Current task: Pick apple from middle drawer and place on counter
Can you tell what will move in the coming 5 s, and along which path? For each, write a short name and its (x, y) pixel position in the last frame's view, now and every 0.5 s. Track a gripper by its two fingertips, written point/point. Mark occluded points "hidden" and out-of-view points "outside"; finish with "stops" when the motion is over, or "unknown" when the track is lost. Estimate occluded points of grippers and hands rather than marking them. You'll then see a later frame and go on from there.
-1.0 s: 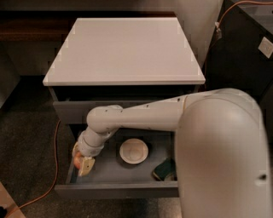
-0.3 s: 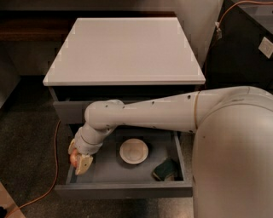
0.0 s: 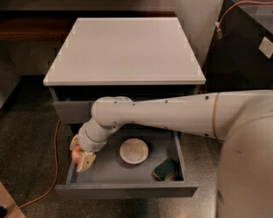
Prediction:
red apple: (81, 155) (83, 147) (89, 137) (95, 127) (99, 119) (99, 116) (101, 103) (104, 92) (109, 83) (115, 74) (121, 70)
robot gripper with yellow fingers: (78, 171)/(71, 149) (79, 165)/(73, 141) (83, 156)/(77, 130) (88, 146)/(83, 120) (92, 138)/(87, 112) (90, 134)/(88, 109) (90, 122)/(90, 98) (91, 109)/(93, 87) (96, 98)/(98, 78) (102, 86)/(104, 70) (108, 81)/(110, 66)

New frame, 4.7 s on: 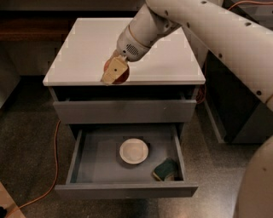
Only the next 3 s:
red apple: (116, 71) (123, 70) (129, 68) (134, 66) (137, 63) stops
robot gripper with yellow fingers: (104, 83)/(106, 67) (110, 80)/(113, 66) (117, 77)/(120, 64) (122, 74)/(125, 62) (124, 71)/(127, 60) stops

